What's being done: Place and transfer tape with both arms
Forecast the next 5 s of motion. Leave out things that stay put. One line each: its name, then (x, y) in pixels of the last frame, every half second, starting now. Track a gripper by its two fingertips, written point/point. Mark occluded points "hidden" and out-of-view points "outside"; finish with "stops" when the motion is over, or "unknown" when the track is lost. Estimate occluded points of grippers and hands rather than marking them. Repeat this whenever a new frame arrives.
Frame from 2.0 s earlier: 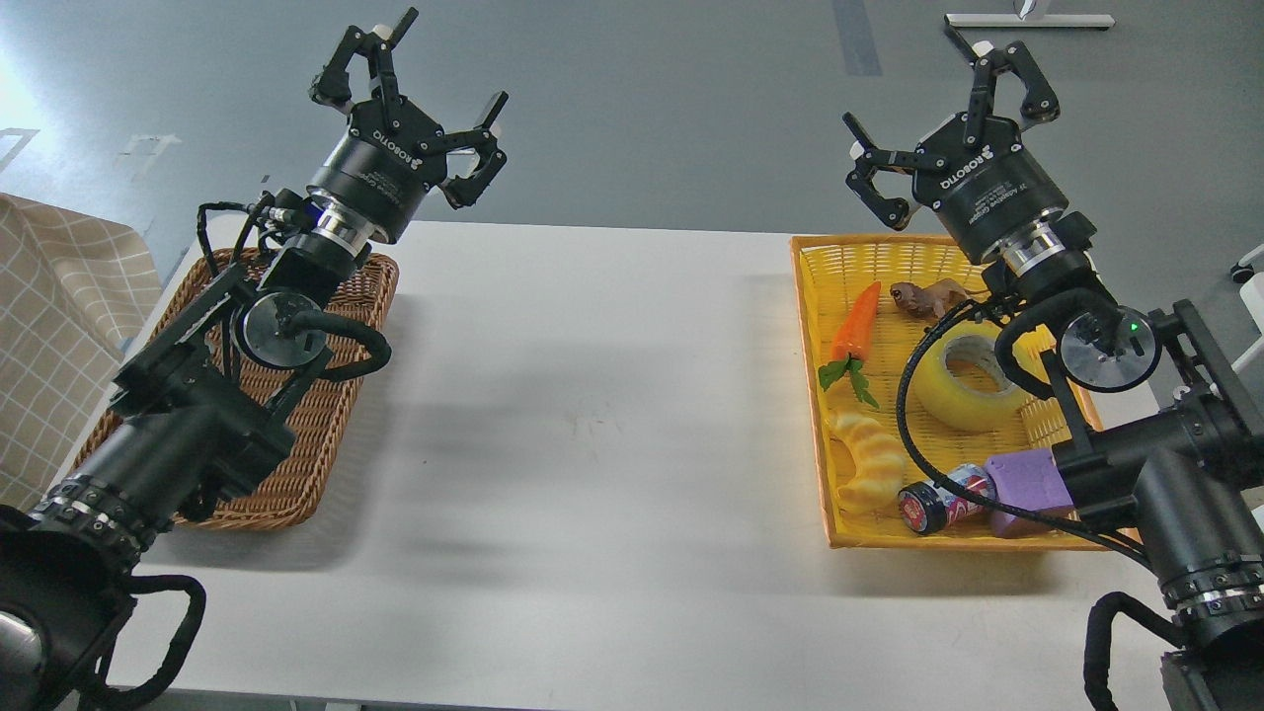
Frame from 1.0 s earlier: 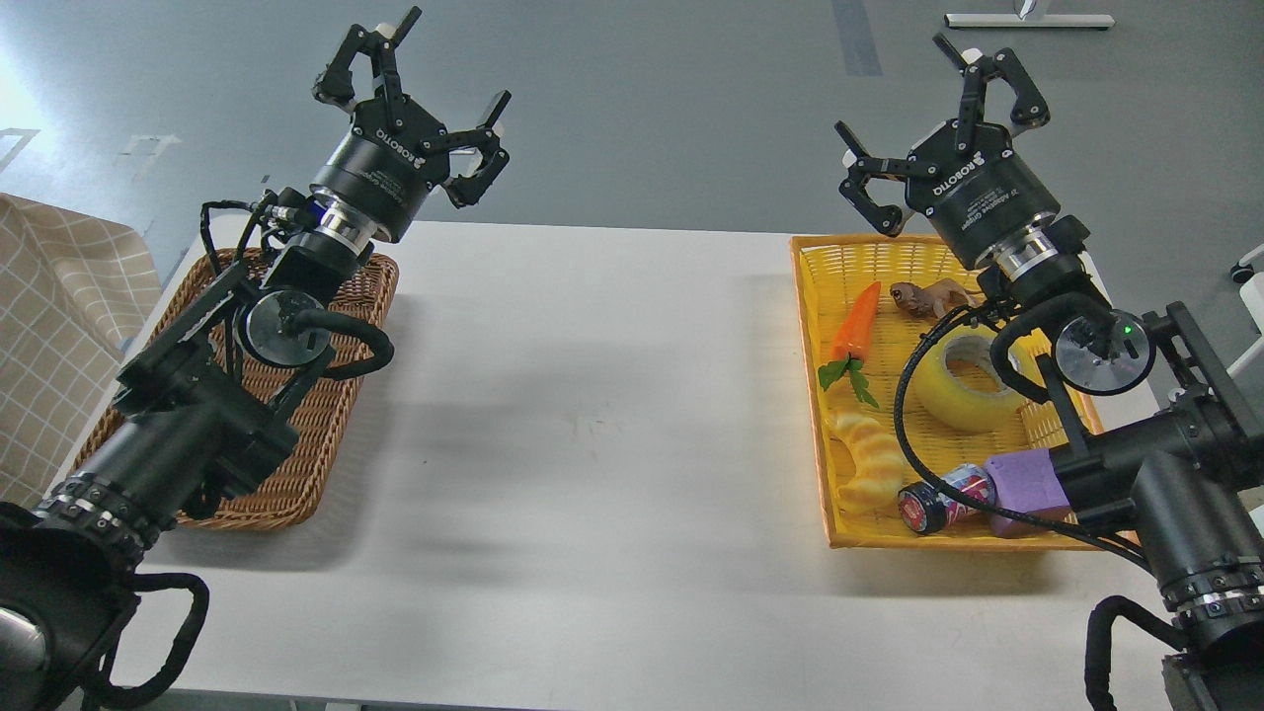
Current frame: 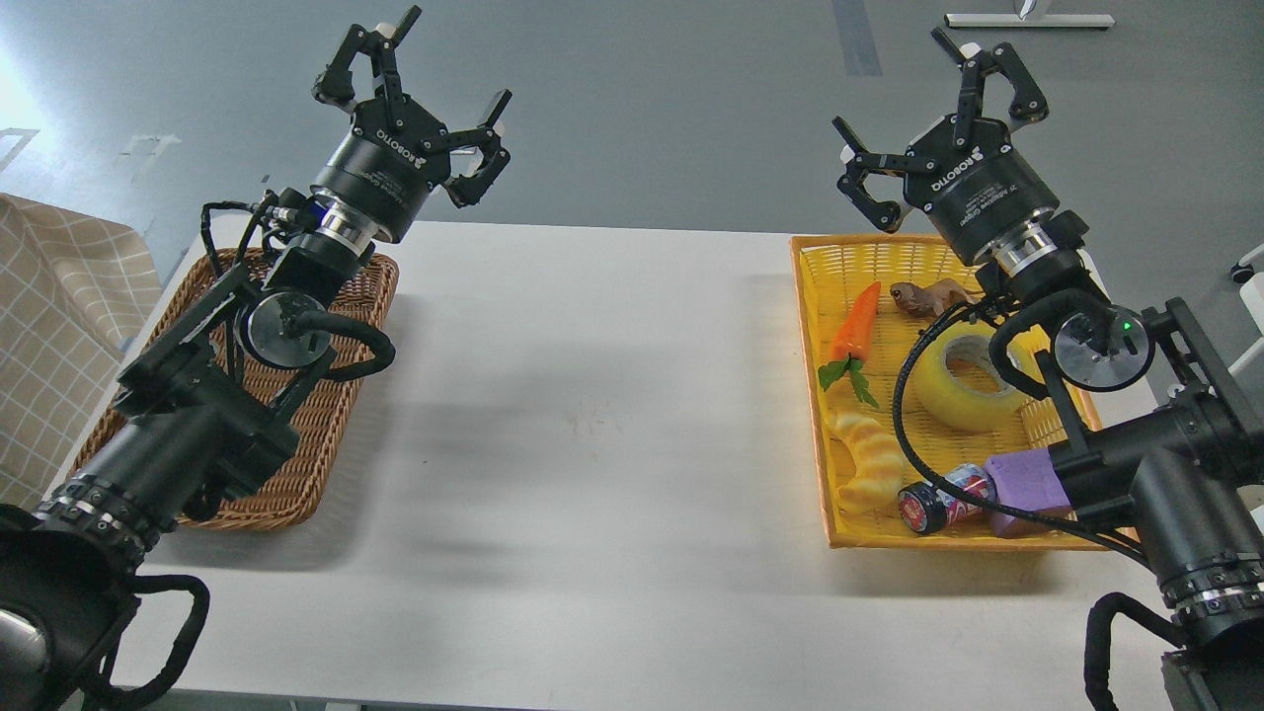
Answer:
robot's left gripper: (413, 14)/(497, 89) (415, 15)/(499, 90) (413, 15)/(497, 89) (412, 10)/(496, 85) (412, 6)/(497, 81) (412, 4)/(498, 79) (408, 2)/(494, 78) outside/(486, 70) outside/(481, 63) outside/(470, 56) outside/(467, 55)
robot's right gripper: (938, 32)/(846, 111) (939, 33)/(847, 113) (938, 34)/(846, 113) (932, 39)/(842, 119) (929, 45)/(844, 129) (924, 47)/(847, 136) (883, 95)/(855, 188) (913, 174)/(945, 237) (987, 214)/(1055, 256) (1026, 90)/(1095, 131) (1023, 64)/(1095, 67)

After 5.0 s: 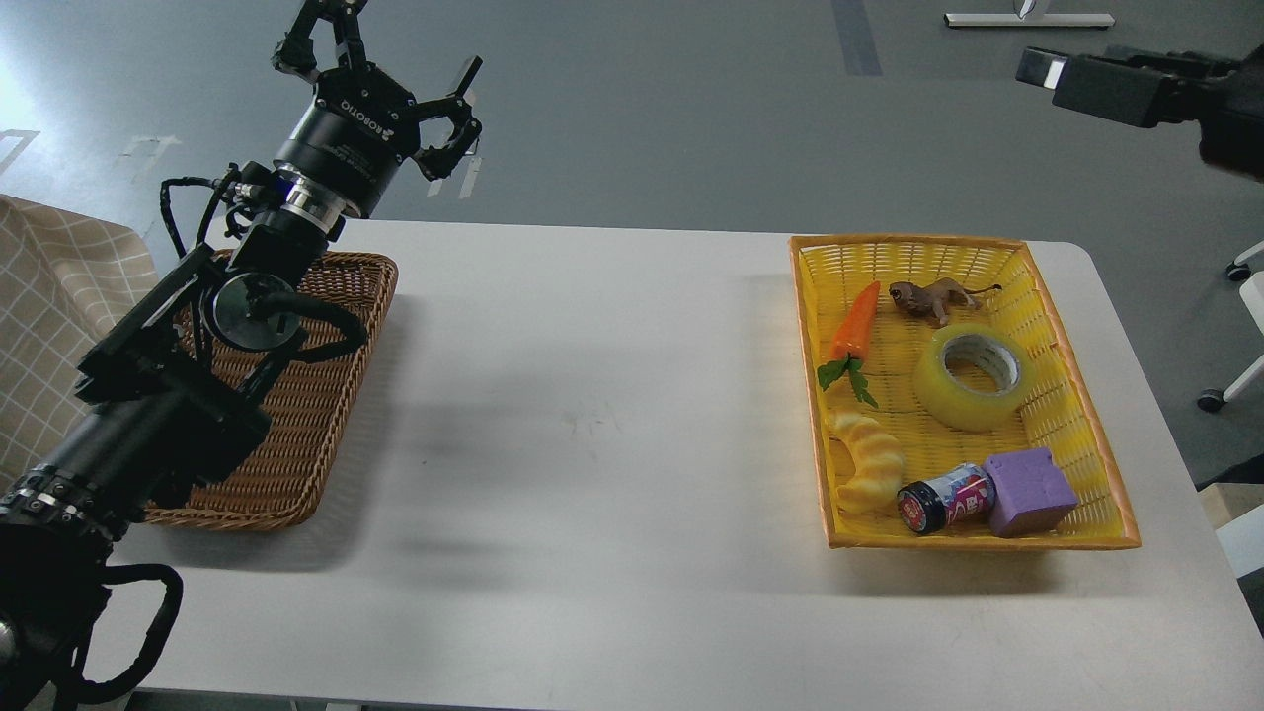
yellow tape roll: (972, 377) (972, 377) (972, 377) (972, 377) (972, 377) (972, 377) (972, 377) (972, 377) (962, 356) (929, 263) (811, 230)
robot's right gripper: (1023, 63)/(1095, 65) (990, 183)/(1073, 147) (982, 284)/(1054, 241) (1034, 348)/(1106, 313) (1013, 352)/(1077, 324) (978, 359)/(1040, 335) (975, 362)/(1023, 345) (992, 365)/(1006, 360) (996, 350)/(996, 350) (966, 249)/(966, 249) (838, 209)/(838, 209)

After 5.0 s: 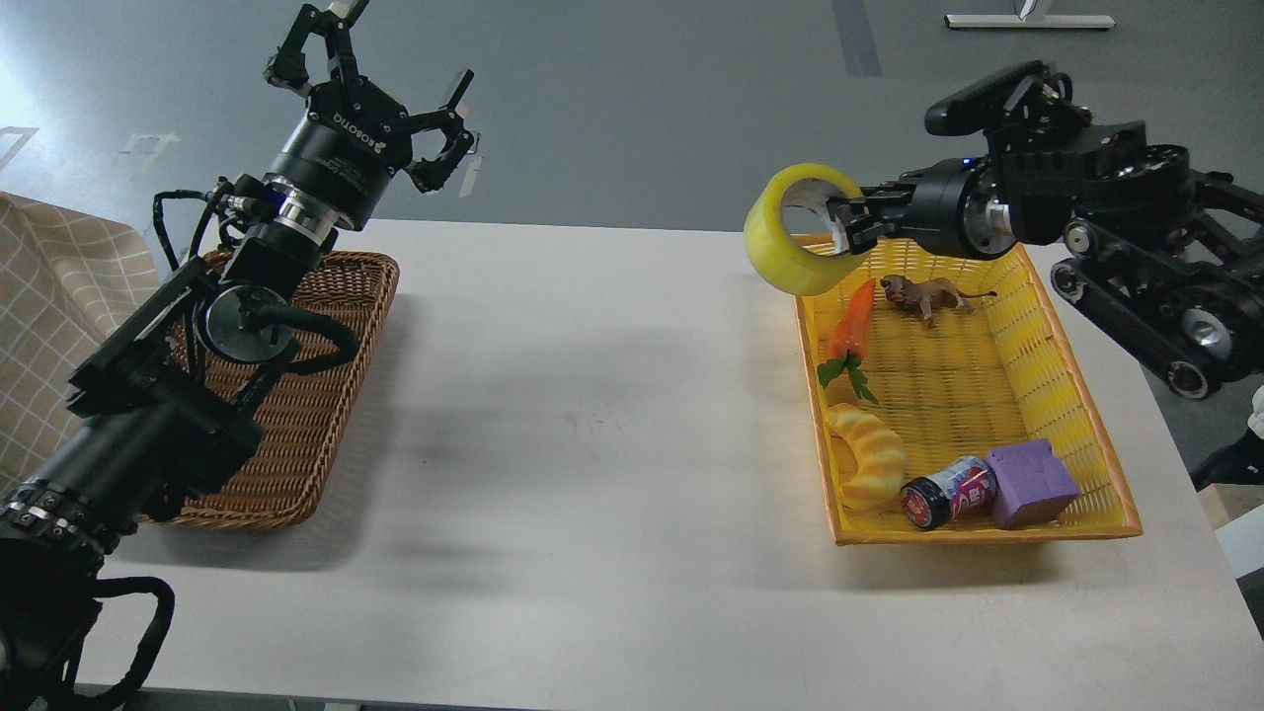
yellow tape roll: (808, 229) (713, 300) (669, 364) (674, 383) (675, 394) (675, 399) (677, 408) stops
robot's right gripper: (829, 212)/(829, 212) (681, 301)/(681, 301) (679, 354)/(679, 354) (698, 359)/(700, 357) (697, 378)/(701, 375) (692, 382)/(707, 372) (686, 395)/(718, 374) (668, 383)/(726, 345) (600, 325)/(662, 286) (709, 156)/(769, 161) outside/(918, 40)

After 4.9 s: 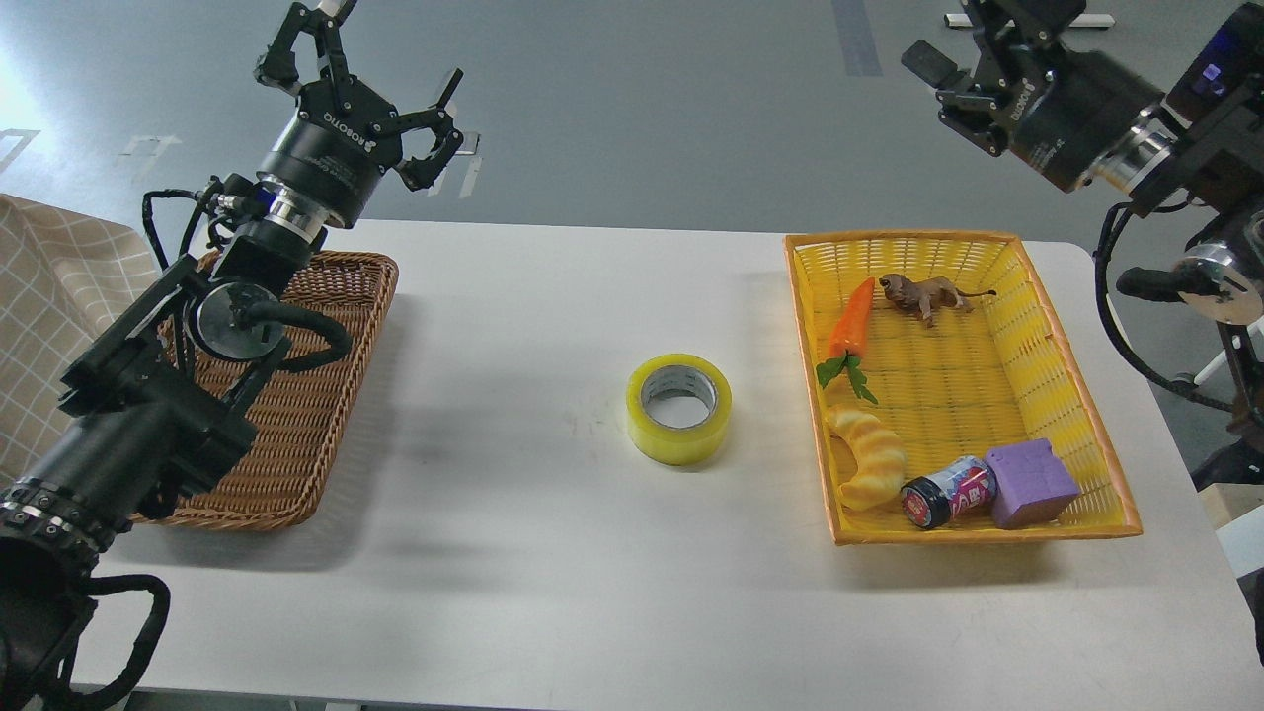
robot's left gripper: outside/(448, 67) outside/(442, 69) outside/(452, 78) outside/(462, 54) outside/(484, 60) (583, 120)/(539, 152) (636, 257)/(577, 245) (660, 316)/(603, 274) (684, 332)/(624, 288) (695, 359)/(636, 316) (692, 378)/(634, 334)
robot's right gripper: outside/(905, 46) outside outside/(997, 28) outside/(974, 56) (1085, 14)/(971, 88) (1101, 53)/(988, 120) (1173, 124)/(1053, 171) (1163, 142)/(1045, 185) (1159, 143)/(1042, 186) stops

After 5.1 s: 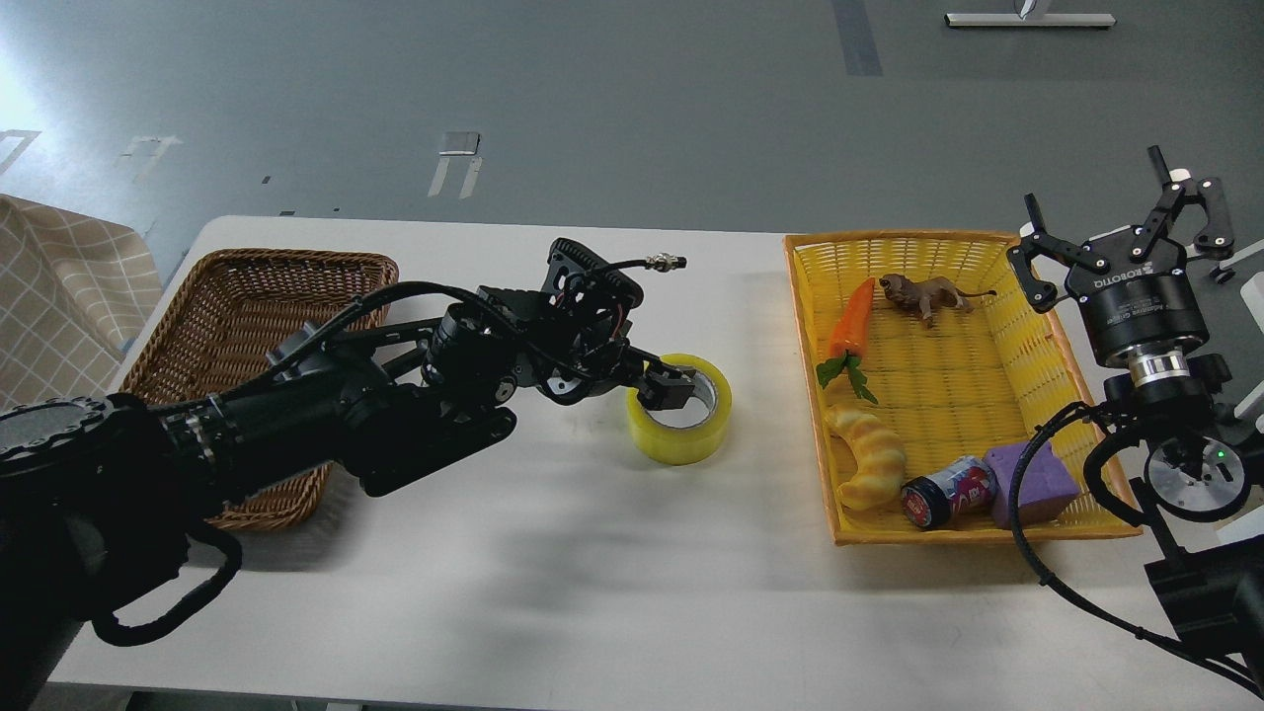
yellow tape roll: (679, 409) (679, 409) (679, 409) (677, 410) (654, 389) (593, 320) (533, 252) (409, 223) (293, 263) (258, 328) (243, 366)
robot's left gripper: (691, 376)/(632, 333) (686, 384)/(633, 345) (678, 385)/(638, 356) (648, 377)/(648, 377) (659, 368)/(659, 368) (646, 277)/(646, 277) (540, 208)/(540, 208) (371, 186)/(371, 186) (243, 243)/(243, 243) (225, 313)/(225, 313) (206, 346)/(206, 346)
robot's right gripper: (1155, 151)/(1040, 193) (1155, 151)/(1040, 193) (1155, 152)/(1040, 194) (1154, 153)/(1039, 194) (1156, 153)/(1041, 194) (1147, 153)/(1033, 194) (1145, 152)/(1031, 193) (1144, 154)/(1030, 195) (1133, 165)/(1022, 204) (1129, 169)/(1018, 207) (1124, 172)/(1014, 210)

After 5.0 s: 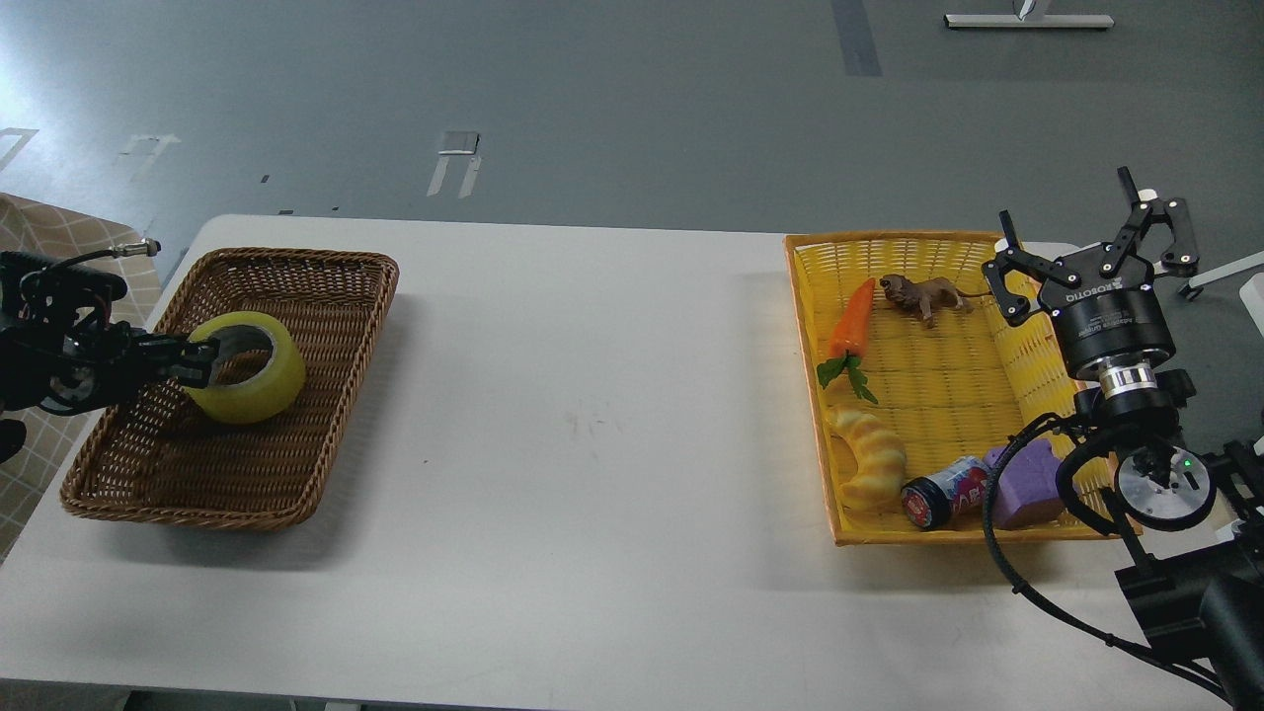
robot's left gripper: (206, 346)/(206, 346) (220, 347)/(199, 343) (244, 342)/(182, 329) (266, 172)/(200, 172) outside/(317, 52) outside outside/(484, 22) outside/(524, 41) outside/(559, 76) stops
robot's right gripper: (1123, 172)/(1014, 210) (1120, 174)/(1011, 211) (1121, 175)/(1012, 212) (1122, 172)/(1013, 210) (1141, 123)/(1026, 168) (1120, 15)/(1006, 86) outside/(925, 56) outside/(867, 68) outside/(817, 67) outside/(805, 76) outside/(822, 69)

